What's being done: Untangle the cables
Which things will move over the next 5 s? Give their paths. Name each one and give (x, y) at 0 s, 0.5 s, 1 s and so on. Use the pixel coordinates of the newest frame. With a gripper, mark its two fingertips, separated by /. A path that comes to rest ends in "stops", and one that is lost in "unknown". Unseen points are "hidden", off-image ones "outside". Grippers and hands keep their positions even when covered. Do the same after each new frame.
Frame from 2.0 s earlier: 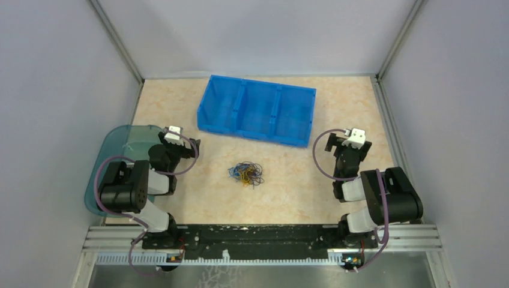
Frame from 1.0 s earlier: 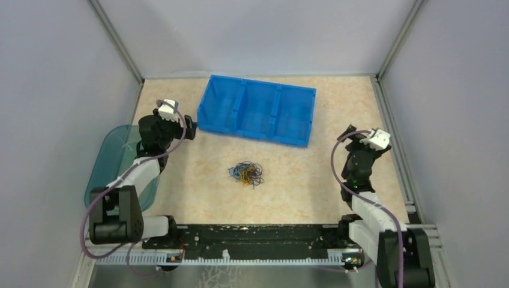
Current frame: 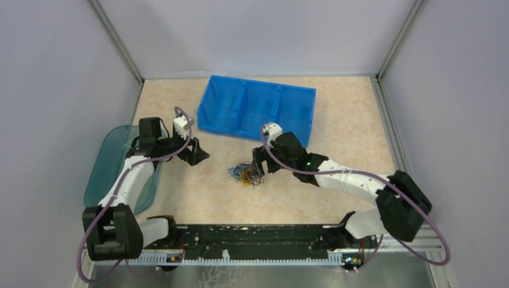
tangled multicolored cable bundle: (247, 173) (247, 173) (247, 173) (247, 173) (245, 173) (235, 175) (234, 186) stops
dark blue cable: (250, 172) (250, 172) (250, 172) (250, 172) (248, 170) (237, 163) (236, 165) (235, 167) (235, 167) (233, 161) (230, 155)
light blue cable: (238, 171) (238, 171) (239, 171) (240, 171) (239, 170) (231, 172) (233, 178) stops
robot's left gripper: (196, 143)/(209, 155) (207, 146)/(218, 159) (226, 156)/(232, 169) (233, 158)/(237, 171) (234, 157)/(236, 171) (237, 148)/(239, 162) (232, 144)/(235, 162) (236, 145)/(237, 155) (239, 152)/(239, 152) (235, 145)/(235, 145) (232, 135)/(232, 135)
robot's right gripper: (251, 167)/(267, 158) (245, 169)/(249, 166) (255, 179)/(255, 179) (255, 172)/(256, 171) (251, 161)/(251, 161) (235, 145)/(235, 145) (231, 140)/(231, 139) (228, 139)/(228, 138) (226, 138)/(226, 138) (238, 150)/(247, 135) (231, 158)/(240, 141)

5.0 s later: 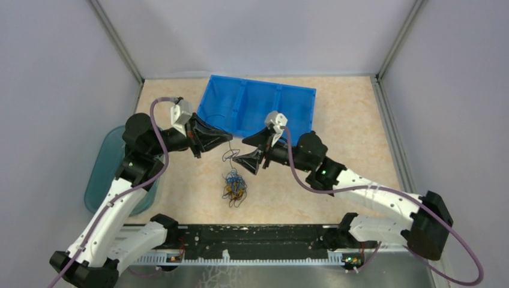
tangled multicolored cable bundle: (235, 189) (236, 188) (237, 180) (242, 186) (239, 188) (234, 188) (219, 179) (218, 181) (226, 182) (230, 182) (231, 186)
dark blue cable: (230, 155) (228, 144) (218, 124) (214, 116) (204, 106) (195, 97) (189, 94) (190, 96) (207, 128) (221, 155) (229, 170)
light blue cable: (234, 181) (234, 180) (232, 171) (240, 178) (239, 181) (236, 184) (217, 176) (214, 180) (225, 182) (227, 179) (226, 184)
robot's left gripper: (232, 136)/(232, 136) (230, 126)/(230, 126) (219, 104)/(219, 104) (205, 84)/(205, 84) (192, 64)/(192, 64) (179, 50)/(179, 50) (175, 40)/(175, 40) (178, 49)/(178, 49) (195, 88)/(199, 92) (214, 133)/(225, 150) (220, 154)/(224, 175)
robot's right gripper: (232, 158)/(241, 141) (220, 146)/(225, 138) (224, 158)/(226, 156) (232, 162)/(232, 162) (230, 166)/(231, 166) (226, 171)/(229, 167) (209, 173)/(216, 164) (207, 172)/(213, 164) (216, 163)/(216, 162) (221, 161)/(222, 160) (222, 165)/(222, 165)

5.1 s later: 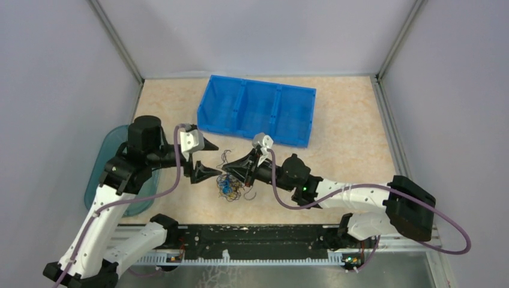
tangled multicolored cable bundle: (231, 187) (235, 186) (231, 188) (225, 186) (222, 189) (221, 194) (224, 196) (228, 190) (233, 201) (227, 193) (227, 192)
dark blue cable: (231, 173) (227, 175) (223, 175) (218, 170) (217, 162) (218, 154) (218, 146) (216, 137) (209, 122) (192, 103) (198, 99)
light blue cable: (227, 186) (230, 184) (226, 185) (221, 184) (218, 185) (216, 185) (218, 187) (227, 189) (234, 202) (219, 189) (217, 187)
robot's left gripper: (219, 150)/(223, 172) (221, 153)/(227, 161) (224, 156)/(228, 158) (225, 155)/(226, 155) (224, 151)/(224, 151) (222, 146)/(222, 146) (218, 135)/(218, 135) (217, 119)/(217, 119) (210, 100)/(210, 100) (192, 74)/(192, 74) (212, 71)/(212, 71)
robot's right gripper: (222, 167)/(222, 166) (223, 166)/(223, 166) (221, 166)/(221, 165) (215, 163)/(215, 163) (212, 167)/(212, 166) (202, 169)/(202, 168) (208, 174)/(209, 173) (213, 173)/(214, 173) (218, 179)/(218, 178) (227, 195)/(229, 193) (234, 181)/(244, 170)

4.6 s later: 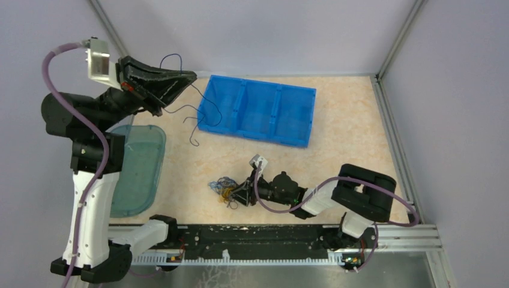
dark blue cable: (189, 102) (201, 98) (212, 95) (223, 92) (224, 100) (225, 107) stops
robot's left gripper: (195, 72)/(195, 72) (215, 69)/(215, 69) (219, 69)/(219, 69) (220, 71)/(227, 74) (208, 83)/(224, 91) (193, 115)/(210, 127) (200, 148)/(211, 166) (205, 175)/(206, 195) (213, 187)/(212, 196) (214, 180)/(214, 186) (212, 185)/(212, 185)
robot's right gripper: (228, 194)/(231, 190) (239, 177)/(250, 167) (250, 172)/(264, 164) (253, 171)/(266, 163) (246, 173)/(259, 164) (223, 194)/(230, 185) (227, 192)/(228, 191) (226, 191)/(232, 183) (236, 185)/(237, 185) (241, 187)/(241, 186) (240, 180)/(244, 176)

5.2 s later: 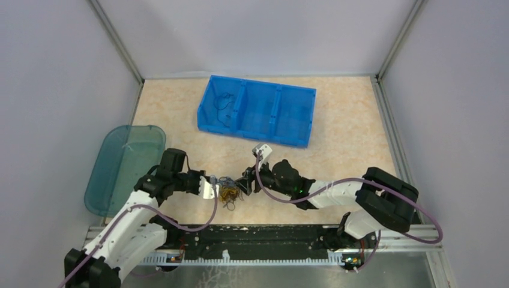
tangled multicolored cable bundle: (227, 191) (222, 189) (224, 190) (227, 189) (228, 188) (225, 189) (223, 190) (227, 192) (230, 195) (233, 201) (236, 207)
light blue cable: (218, 182) (214, 176) (220, 177) (222, 170) (221, 165) (217, 163) (214, 161) (215, 158) (213, 152) (199, 135) (182, 120)
robot's left gripper: (212, 180)/(212, 180) (212, 171)/(212, 171) (213, 165)/(213, 165) (215, 148)/(215, 148) (216, 146)/(216, 146) (212, 135)/(212, 135) (204, 114)/(204, 114) (207, 116)/(207, 116) (206, 105)/(206, 105) (192, 82)/(192, 82) (144, 35)/(144, 35)
robot's right gripper: (233, 181)/(242, 173) (221, 188)/(227, 182) (225, 170)/(233, 154) (208, 174)/(216, 158) (210, 171)/(215, 160) (225, 183)/(228, 178) (237, 192)/(244, 182) (212, 167)/(220, 149) (203, 176)/(207, 166) (213, 193)/(217, 185) (229, 200)/(234, 193)

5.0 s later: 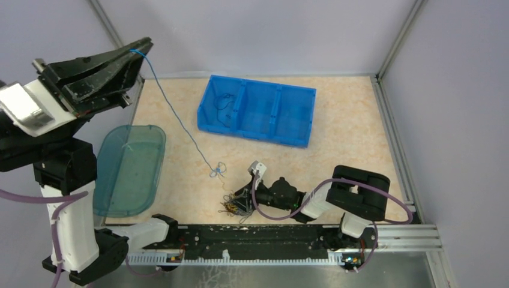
tangled multicolored cable bundle: (236, 207) (235, 206) (235, 204) (235, 203) (235, 202) (237, 200) (240, 197) (251, 190) (256, 187) stops
light blue cable: (182, 120) (183, 114) (183, 108) (205, 159) (230, 213) (235, 213) (240, 204) (245, 181) (242, 170) (240, 170) (246, 168)
robot's left gripper: (148, 37)/(148, 37) (122, 12)/(122, 12) (155, 27)/(155, 27) (151, 28)/(151, 28) outside (207, 80)/(217, 100) (219, 151)/(224, 175) (223, 167)/(226, 189) (232, 154)/(236, 171) (226, 146)/(235, 159) (213, 140)/(227, 152)
robot's right gripper: (229, 200)/(234, 193) (231, 196)/(239, 185) (211, 182)/(216, 169) (213, 178)/(213, 177) (243, 187)/(244, 187) (246, 180)/(246, 180) (248, 167)/(248, 167) (254, 150)/(254, 150) (250, 144)/(250, 144) (253, 144)/(253, 144) (265, 149)/(265, 149)

